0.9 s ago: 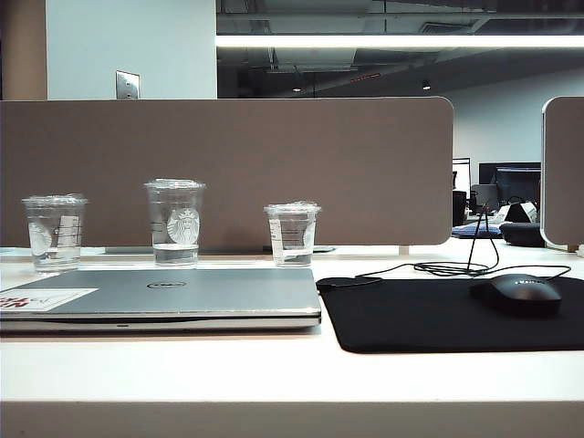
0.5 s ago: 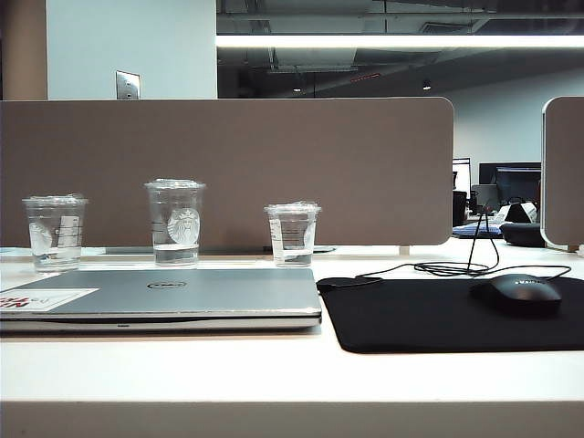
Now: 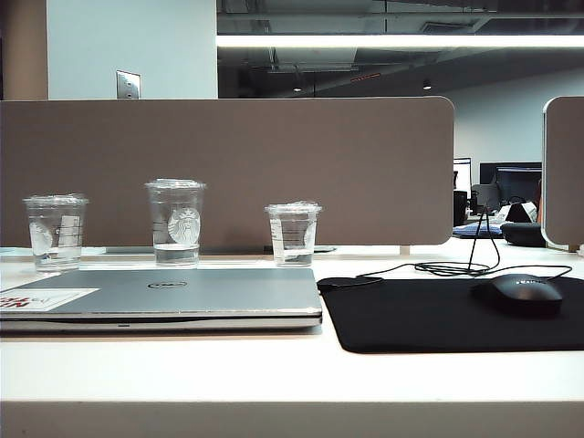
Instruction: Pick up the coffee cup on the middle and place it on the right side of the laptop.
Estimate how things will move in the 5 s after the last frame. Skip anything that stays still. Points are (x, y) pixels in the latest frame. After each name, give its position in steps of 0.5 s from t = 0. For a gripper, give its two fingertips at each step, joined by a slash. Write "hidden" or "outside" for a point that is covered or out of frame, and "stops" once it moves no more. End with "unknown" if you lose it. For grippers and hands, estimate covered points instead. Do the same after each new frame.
tall clear plastic Starbucks cup: (175, 222) (175, 222) (175, 222) (175, 222) (175, 222) (175, 222) (175, 222) (175, 222) (175, 221) (199, 167) (292, 99)
robot's left gripper: outside outside outside (63, 57)/(119, 43) (112, 170)/(162, 166) (134, 216)/(182, 212) (150, 221)/(195, 218) (153, 229)/(197, 226) (158, 228)/(194, 227) (178, 202)/(212, 197) (263, 68)/(300, 52)
robot's right gripper: outside outside outside (419, 5)/(419, 5) (381, 32)/(381, 32) (384, 39)/(384, 39) (378, 76)/(378, 76) (378, 80)/(378, 80) (378, 83)/(378, 83) (395, 74)/(395, 74) outside

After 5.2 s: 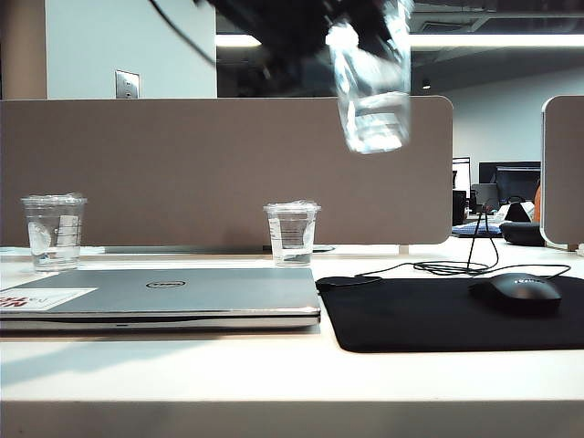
tall clear plastic Starbucks cup: (369, 69) (387, 181) (391, 232) stops
robot's left gripper: (346, 86)/(394, 63) (369, 211)/(422, 202) (360, 247)/(428, 239) (321, 180)/(396, 170) outside outside outside (22, 135)/(22, 135) outside outside outside

